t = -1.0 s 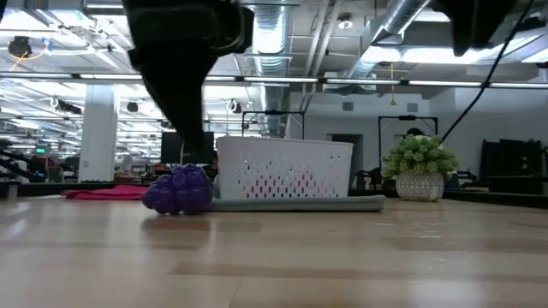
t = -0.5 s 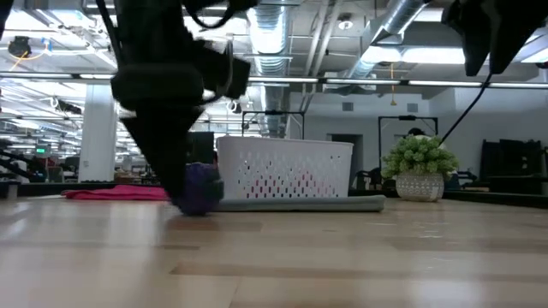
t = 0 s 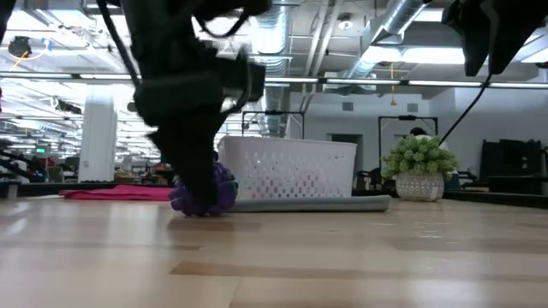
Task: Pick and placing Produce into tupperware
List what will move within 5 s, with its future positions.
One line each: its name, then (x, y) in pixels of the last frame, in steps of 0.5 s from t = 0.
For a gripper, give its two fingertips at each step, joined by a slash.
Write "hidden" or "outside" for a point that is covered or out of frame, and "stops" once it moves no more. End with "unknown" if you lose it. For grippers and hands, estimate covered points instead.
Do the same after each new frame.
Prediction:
purple toy grapes: (204, 190) (207, 190) (238, 125) (276, 98) (274, 129) hidden hidden hidden hidden hidden hidden
robot's left gripper: (198, 201)/(199, 211) (213, 196)/(215, 202) (235, 123)/(239, 118) (281, 101)/(292, 99) (283, 133)/(295, 129) (272, 121)/(286, 120) outside outside outside (139, 27)/outside (163, 54)/(129, 31)
robot's right gripper: (495, 75)/(471, 76) (494, 75)/(471, 76) (493, 75)/(469, 76) (489, 74)/(467, 76) (491, 74)/(467, 76) (477, 74)/(455, 75) outside outside outside outside/(477, 12) (489, 24)/(445, 50)

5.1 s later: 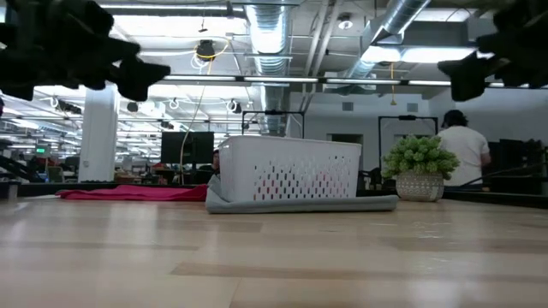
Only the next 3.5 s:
robot's left gripper: (167, 64)/(136, 45) (165, 74)/(133, 56) (146, 41)/(112, 15) (146, 74)/(119, 46) (147, 78)/(122, 50) stops
robot's right gripper: (477, 41)/(438, 64) (460, 52)/(427, 77) (457, 54)/(425, 78) stops

